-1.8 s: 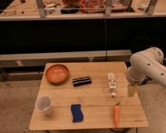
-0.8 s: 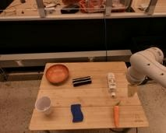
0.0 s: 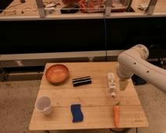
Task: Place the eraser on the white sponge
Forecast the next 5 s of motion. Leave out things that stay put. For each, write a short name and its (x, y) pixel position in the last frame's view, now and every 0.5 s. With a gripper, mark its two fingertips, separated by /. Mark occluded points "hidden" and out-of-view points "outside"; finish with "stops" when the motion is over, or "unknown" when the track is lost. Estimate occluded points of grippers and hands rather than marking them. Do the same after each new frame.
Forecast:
robot's right gripper: (120, 90)/(114, 72) (113, 86)/(106, 69) (108, 84)/(100, 68) (105, 83)/(97, 67) (103, 82)/(94, 67) (100, 82)/(91, 67) (97, 82)/(88, 68) (96, 83)/(87, 69) (95, 83)/(85, 70) (93, 85)/(84, 72) (92, 87)/(83, 74)

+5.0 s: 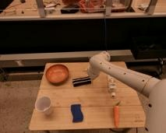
robot's right gripper: (92, 87)/(83, 74) (92, 88)/(83, 75) (91, 88)/(82, 76) (92, 88)/(81, 77) (92, 87)/(81, 77) (91, 87)/(80, 78) (90, 87)/(78, 78) (90, 87)/(78, 79) (90, 88)/(78, 80) (90, 88)/(78, 81) (89, 88)/(78, 82)

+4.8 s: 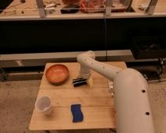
black eraser with white stripes: (82, 82) (83, 83) (84, 84) (84, 84) (84, 84) (84, 85) (84, 85) (83, 89) (82, 93) (81, 98) (80, 100)
robot's right gripper: (89, 88)/(78, 82) (87, 88)/(80, 84) (84, 86)/(83, 85) (84, 86)/(83, 85) (84, 86)/(83, 86) (84, 87)/(82, 86) (84, 88)/(83, 87) (84, 92)/(82, 91) (83, 97)/(81, 96) (81, 100)/(80, 99) (81, 103)/(79, 102)

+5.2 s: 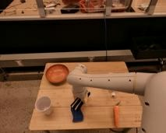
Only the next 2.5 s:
black eraser with white stripes: (80, 101) (81, 101) (81, 102) (81, 103) stops
robot's right gripper: (81, 103)/(79, 103) (81, 104)/(79, 103) (81, 105)/(79, 104) (82, 105)/(79, 104) (83, 107)/(78, 105) (86, 108)/(75, 104)

